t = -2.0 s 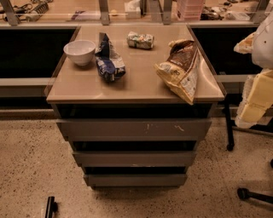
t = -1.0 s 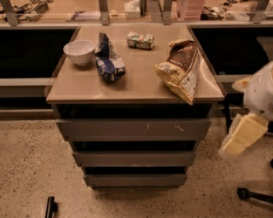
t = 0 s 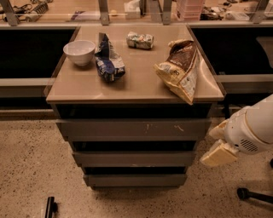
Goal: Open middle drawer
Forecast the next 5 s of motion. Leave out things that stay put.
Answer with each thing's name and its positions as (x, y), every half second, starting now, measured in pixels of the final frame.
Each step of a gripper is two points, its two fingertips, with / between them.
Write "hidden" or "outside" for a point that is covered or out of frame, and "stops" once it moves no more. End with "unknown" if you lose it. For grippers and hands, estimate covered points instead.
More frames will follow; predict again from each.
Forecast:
robot gripper: (202, 161)/(209, 133) (204, 151)/(206, 144) (204, 150)/(205, 148) (199, 156)/(200, 153) (193, 162)/(194, 159) (189, 165)/(190, 163) (188, 164)/(188, 161) (187, 163)/(188, 160) (187, 163)/(187, 161) (186, 164)/(186, 161) (183, 164)/(184, 162)

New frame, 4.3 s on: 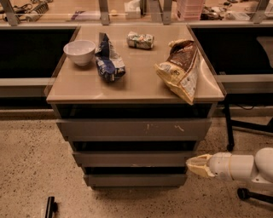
robot gripper: (186, 163)/(187, 161) (184, 164)/(184, 161) (181, 164)/(182, 162) (179, 164)/(180, 161) (174, 158)/(176, 155) (173, 152)/(175, 149) (172, 148)/(174, 146) (171, 148)/(172, 146) (169, 148)/(171, 146) (169, 147)/(170, 145) (171, 148)/(172, 146)

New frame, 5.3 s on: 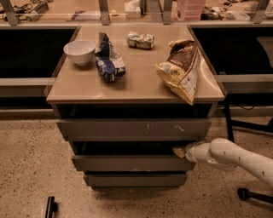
gray wooden drawer: (134, 156) (134, 158) (134, 160) (134, 161) (134, 164) (134, 166) (134, 166) (134, 168) (134, 170) (134, 172) (134, 175)
robot gripper: (173, 150)/(174, 147) (172, 152)/(173, 150) (171, 154)/(172, 152) (170, 158)/(171, 155) (168, 164)/(169, 161) (167, 169)/(168, 166) (166, 170)/(168, 167) (166, 173)/(167, 170) (166, 176)/(168, 174) (167, 180)/(168, 178) (167, 185)/(168, 183)

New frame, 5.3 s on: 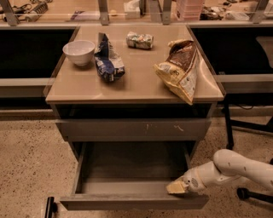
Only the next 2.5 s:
robot gripper: (167, 189)/(168, 186) (167, 192)/(168, 189) (171, 187)/(172, 185) (175, 186)/(176, 183) (172, 192)/(181, 179) (170, 198)/(186, 174)

